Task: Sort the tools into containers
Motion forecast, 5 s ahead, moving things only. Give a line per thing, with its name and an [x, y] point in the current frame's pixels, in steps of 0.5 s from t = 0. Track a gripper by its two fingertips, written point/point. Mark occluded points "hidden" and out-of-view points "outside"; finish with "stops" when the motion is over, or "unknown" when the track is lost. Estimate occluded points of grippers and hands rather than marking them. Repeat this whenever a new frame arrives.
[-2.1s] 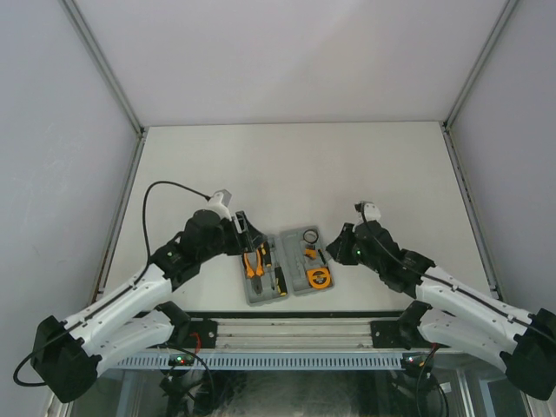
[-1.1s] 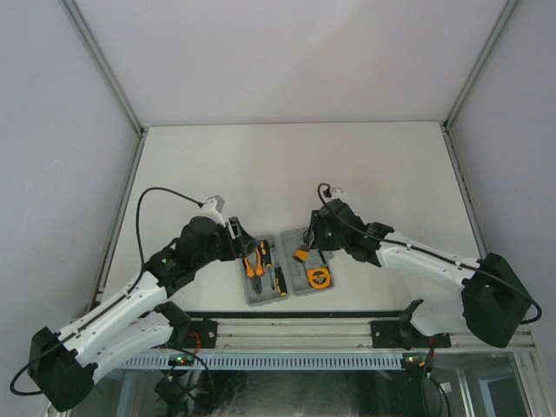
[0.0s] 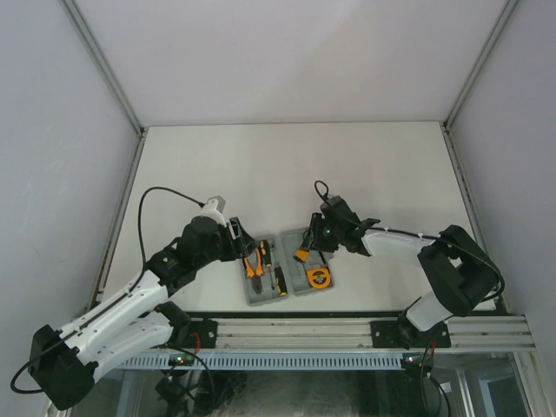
orange hex key set: [301, 253] [301, 251] [302, 251] [297, 248] [292, 247] [290, 249] [290, 251] [283, 241] hidden hidden hidden
left gripper: [256, 241]/[258, 244] [256, 242]/[257, 245] [256, 240]/[258, 243] [263, 237]/[264, 242] [271, 241]/[273, 248] [280, 245]/[284, 254] [287, 253]/[287, 258] [281, 244]/[281, 249] [280, 239]/[280, 245] [286, 239]/[286, 244] [291, 238]/[291, 244]
right gripper: [302, 244]/[308, 248] [301, 244]/[306, 247] [305, 241]/[307, 244] [301, 237]/[302, 241] [297, 235]/[298, 240] [295, 237]/[296, 241] [295, 238]/[296, 242] [331, 227]/[323, 233] [355, 224]/[342, 230] [366, 229]/[352, 232] [376, 233]/[360, 235]

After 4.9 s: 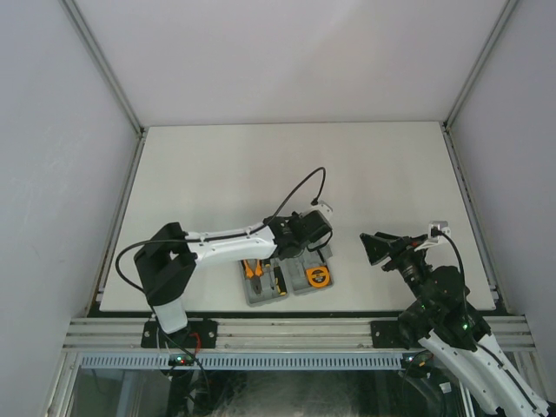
left gripper: [291, 238]/[291, 244] [290, 238]/[290, 244] [289, 238]/[290, 245] [288, 238]/[289, 245] [286, 237]/[288, 245] [274, 236]/[275, 245] [252, 240]/[252, 247] [234, 248]/[234, 255] [235, 252]/[235, 258] [237, 252]/[236, 259] [240, 254]/[239, 260]
right gripper: [376, 233]/[361, 235] [376, 233]/[360, 235] [376, 234]/[359, 236] [375, 235]/[359, 236] [374, 236]/[357, 238] [360, 240]/[349, 242] [325, 240]/[323, 243] [289, 236]/[293, 241] [286, 239]/[291, 244] [294, 240]/[299, 245] [319, 237]/[325, 247]

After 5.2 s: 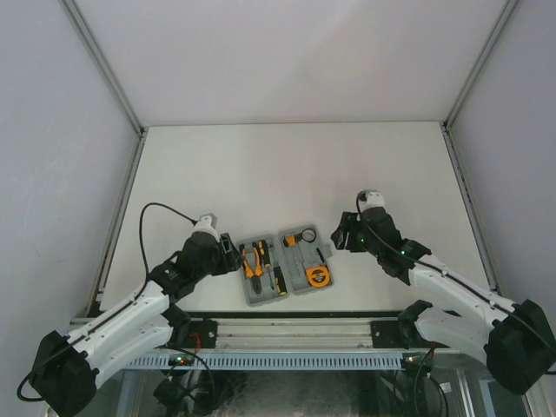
orange hex key set: [293, 240] [293, 240] [293, 239] [297, 237] [303, 237] [308, 236] [309, 236] [309, 236] [309, 235] [306, 233] [304, 230]
grey plastic tool case: [285, 265] [285, 265] [285, 264] [288, 262] [293, 260] [296, 259] [297, 259] [297, 259] [298, 258] [296, 256] [295, 250]
left gripper: [242, 255]/[241, 261] [244, 254]/[242, 260] [243, 254]/[241, 259] [243, 254]/[242, 260] [252, 258]/[251, 262] [259, 259]/[258, 263] [260, 259]/[259, 262] [259, 260]/[258, 263] [258, 262]/[257, 265] [256, 258]/[255, 262] [257, 247]/[256, 250]
right gripper: [331, 236]/[337, 248] [330, 246]/[336, 252] [326, 248]/[330, 251] [327, 248]/[330, 251] [333, 250]/[335, 253] [337, 251]/[339, 254] [339, 251]/[341, 254] [340, 249]/[342, 253] [340, 247]/[342, 251] [338, 244]/[340, 248] [336, 242]/[337, 245]

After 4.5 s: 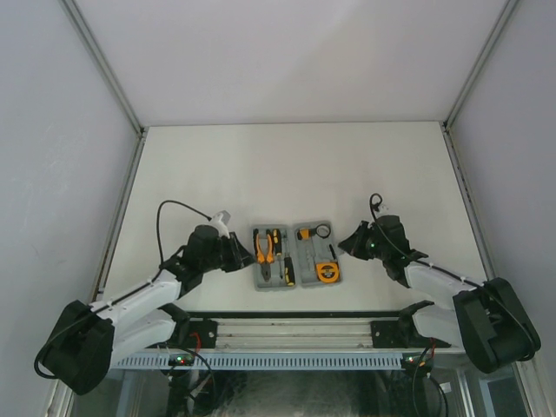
left gripper: [255, 258]/[255, 262] [257, 246]/[256, 249] [270, 236]/[269, 241] [285, 236]/[284, 241] [301, 243]/[300, 247] [315, 249]/[314, 253] [313, 249]/[313, 253] [299, 247]/[297, 251] [284, 248]/[283, 254] [284, 249]/[282, 256] [288, 246]/[286, 251]
right gripper: [338, 244]/[340, 248] [335, 242]/[337, 245] [326, 248]/[328, 250] [324, 249]/[326, 252] [324, 250]/[326, 252] [324, 251]/[327, 254] [325, 250]/[333, 258] [324, 248]/[335, 258] [322, 247]/[334, 258] [317, 249]/[330, 260] [310, 252]/[323, 260]

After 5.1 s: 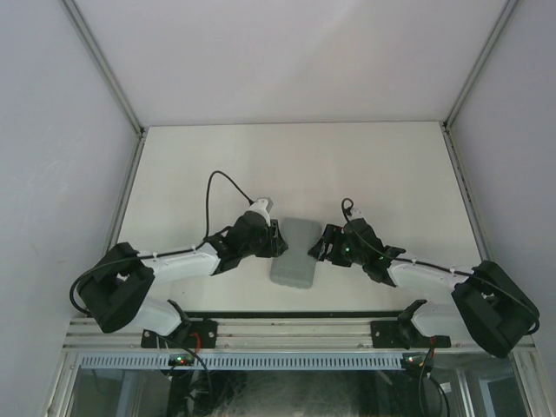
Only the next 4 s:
left gripper: [288, 245]/[287, 250] [288, 244]/[287, 249] [288, 244]/[287, 249] [285, 245]/[284, 251] [284, 253]/[281, 261] [260, 232]/[266, 242] [218, 220]/[235, 229] [184, 226]/[208, 234] [176, 231]/[202, 238]
right gripper: [308, 252]/[321, 260] [307, 250]/[318, 257] [308, 250]/[315, 257] [306, 247]/[311, 254] [305, 243]/[311, 252] [314, 236]/[324, 252] [334, 235]/[346, 257] [353, 241]/[363, 266] [361, 241]/[369, 266]

